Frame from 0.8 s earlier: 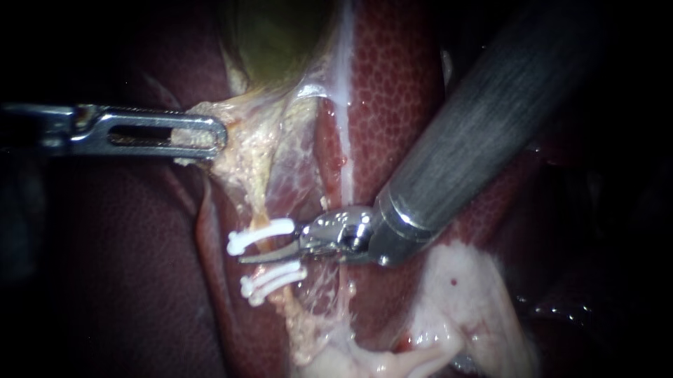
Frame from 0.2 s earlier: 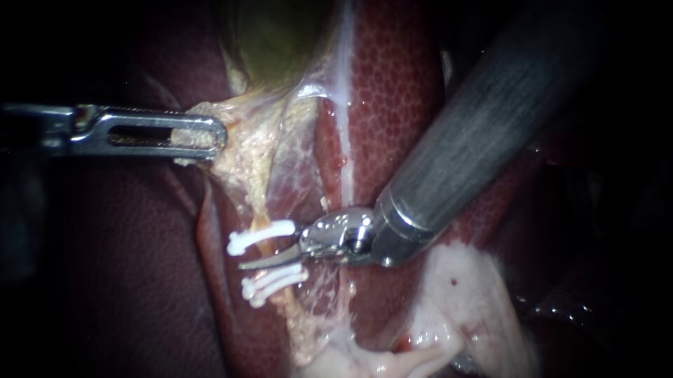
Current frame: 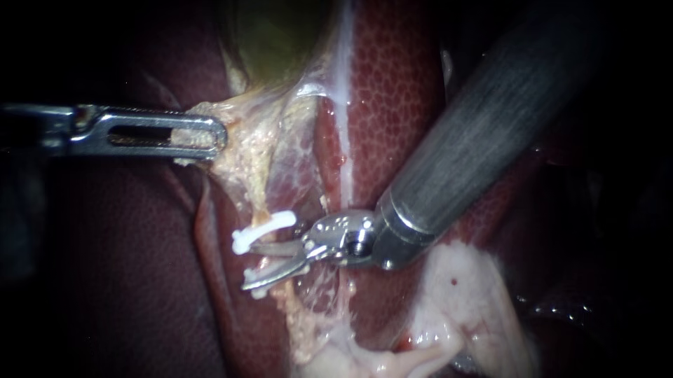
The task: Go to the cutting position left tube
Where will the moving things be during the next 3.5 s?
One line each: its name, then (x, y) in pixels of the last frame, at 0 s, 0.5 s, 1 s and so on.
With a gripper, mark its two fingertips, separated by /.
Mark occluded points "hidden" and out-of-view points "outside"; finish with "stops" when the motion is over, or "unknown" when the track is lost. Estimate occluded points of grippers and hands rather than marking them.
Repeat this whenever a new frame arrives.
right gripper: (243, 288)/(249, 248) (257, 298)/(256, 255) (276, 299)/(269, 253) (283, 287)/(277, 243) (267, 287)/(268, 244) (249, 295)/(245, 250) (233, 296)/(225, 251) (221, 290)/(215, 247)

